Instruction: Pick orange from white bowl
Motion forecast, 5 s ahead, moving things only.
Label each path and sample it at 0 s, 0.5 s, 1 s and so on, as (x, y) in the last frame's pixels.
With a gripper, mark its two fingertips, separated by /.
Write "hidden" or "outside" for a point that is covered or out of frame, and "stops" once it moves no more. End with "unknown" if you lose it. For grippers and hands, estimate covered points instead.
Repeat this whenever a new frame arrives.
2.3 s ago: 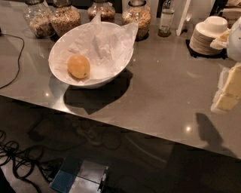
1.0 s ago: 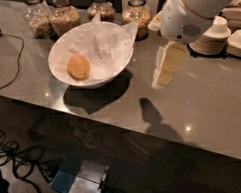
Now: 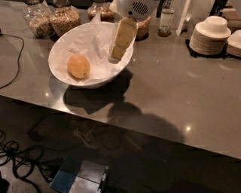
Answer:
robot gripper: (113, 61)/(111, 8) (108, 61)/(106, 10) (98, 58)/(96, 14) (95, 63)/(94, 22) (93, 67)/(92, 30) (90, 71)/(90, 35) (86, 77)/(85, 41) (85, 75)/(85, 45) (84, 77)/(83, 47) (83, 79)/(82, 49) (82, 80)/(81, 51)

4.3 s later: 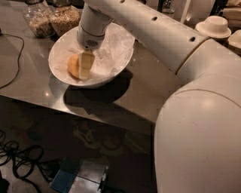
orange: (79, 67) (79, 67) (79, 67) (79, 67) (79, 66) (80, 66) (78, 65) (80, 61) (92, 48) (111, 41) (131, 33)
robot gripper: (83, 79)/(82, 49) (82, 80)/(81, 50) (81, 80)/(80, 52) (80, 81)/(79, 53) (79, 80)/(79, 55) (79, 78)/(80, 54) (77, 79)/(78, 52) (77, 77)/(80, 46) (85, 66)/(90, 32) (103, 61)/(107, 23) (121, 55)/(124, 14)

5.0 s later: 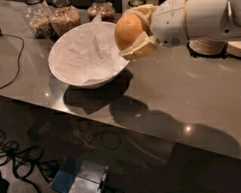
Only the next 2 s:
orange: (131, 33) (130, 36) (124, 35) (117, 32) (111, 31)
robot gripper: (121, 55)/(124, 14) (122, 59)/(121, 16) (120, 60)/(114, 13) (115, 59)/(104, 9) (111, 61)/(94, 7)

